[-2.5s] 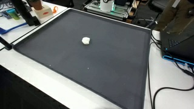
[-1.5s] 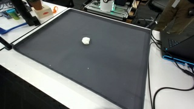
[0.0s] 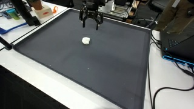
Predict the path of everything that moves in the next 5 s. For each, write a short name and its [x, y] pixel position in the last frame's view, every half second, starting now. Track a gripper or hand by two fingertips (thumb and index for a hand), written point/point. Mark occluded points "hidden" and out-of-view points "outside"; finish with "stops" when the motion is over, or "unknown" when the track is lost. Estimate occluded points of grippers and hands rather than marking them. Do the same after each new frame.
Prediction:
gripper: [85, 27]/[97, 30] [85, 29]/[98, 31] [83, 29]/[96, 29] [83, 30]/[96, 30] [82, 31]/[95, 32] [83, 31]/[96, 32] [83, 29]/[96, 31] [83, 28]/[97, 30] [84, 28]/[98, 31] [83, 28]/[96, 31] [81, 27]/[95, 30]

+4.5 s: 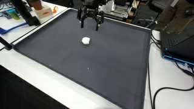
gripper: [83, 28]/[97, 31] [81, 27]/[95, 30] [81, 26]/[96, 29] [81, 27]/[96, 30] [81, 23]/[96, 27] [80, 25]/[95, 29] [78, 29]/[93, 33] [77, 29]/[92, 34] [75, 31]/[91, 37] [77, 35]/[91, 41] [77, 35]/[91, 40]

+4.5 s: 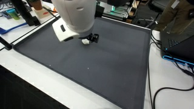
teal scoop with black grip: hidden hidden hidden hidden hidden hidden hidden hidden hidden [178, 7] [143, 3]
human hand: outside outside outside outside outside outside outside outside outside [185, 5]/[176, 12] [147, 2]/[141, 6]
gripper: [77, 36]/[91, 41] [77, 35]/[91, 40] [78, 36]/[92, 40] [77, 36]/[93, 39] [78, 43]/[96, 45] [78, 42]/[96, 45] [78, 38]/[95, 41] [88, 26]/[102, 29] [92, 21]/[104, 25] [92, 21]/[104, 25] [100, 15]/[112, 14]

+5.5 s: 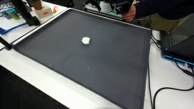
teal scoop with black grip: [125, 10] [109, 12] [101, 9] [98, 9] [96, 9] [98, 10] [102, 12] [96, 12] [91, 13] [89, 13] [90, 15]
human hand: [129, 8]/[122, 16] [114, 8]/[106, 17] [106, 4]/[99, 14] [103, 6]/[96, 14] [101, 5]/[94, 13] [103, 6]/[96, 15] [106, 7]/[100, 17] [102, 7]/[95, 17] [96, 7]/[89, 17] [94, 8]/[88, 18] [94, 10]/[88, 20]
gripper: [100, 10]/[112, 9] [94, 9]/[107, 8] [88, 7]/[99, 6] [85, 8]/[95, 7] [82, 5]/[93, 3] [82, 9]/[92, 9] [82, 10]/[92, 9] [81, 10]/[91, 9] [79, 10]/[88, 10] [78, 12]/[87, 11] [80, 15]/[86, 15]

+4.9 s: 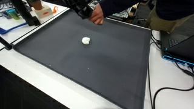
teal scoop with black grip: [90, 15] [91, 16] [92, 18] [92, 18] [91, 18] [90, 17] [90, 18] [91, 18] [91, 19] stops
human hand: [93, 9]/[88, 20] [95, 11]/[89, 21] [96, 12]/[90, 22] [97, 13]/[91, 23] [96, 12]/[89, 22] [95, 12]/[88, 21] [95, 12]/[88, 21] [96, 12]/[90, 21] [119, 6]/[116, 12] [148, 2]/[146, 7] [185, 8]/[180, 14]
gripper: [80, 14]/[87, 14] [80, 15]/[86, 15] [80, 15]/[89, 15] [80, 16]/[89, 15] [79, 14]/[88, 13] [79, 16]/[88, 14] [80, 16]/[88, 15] [80, 17]/[89, 16] [82, 18]/[88, 18] stops

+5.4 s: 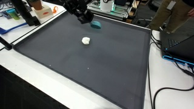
teal scoop with black grip: [90, 21] [88, 17] [91, 14] [91, 13] [89, 13] [87, 15] [86, 20] [84, 25] [82, 28] [81, 25] [80, 23]
gripper: [81, 19]/[87, 18] [78, 12]/[86, 10] outside outside outside [81, 2]/[93, 3] [81, 11]/[91, 11] [77, 19]/[86, 19] [76, 24]/[86, 24] [75, 26]/[84, 26] [74, 26]/[83, 26]

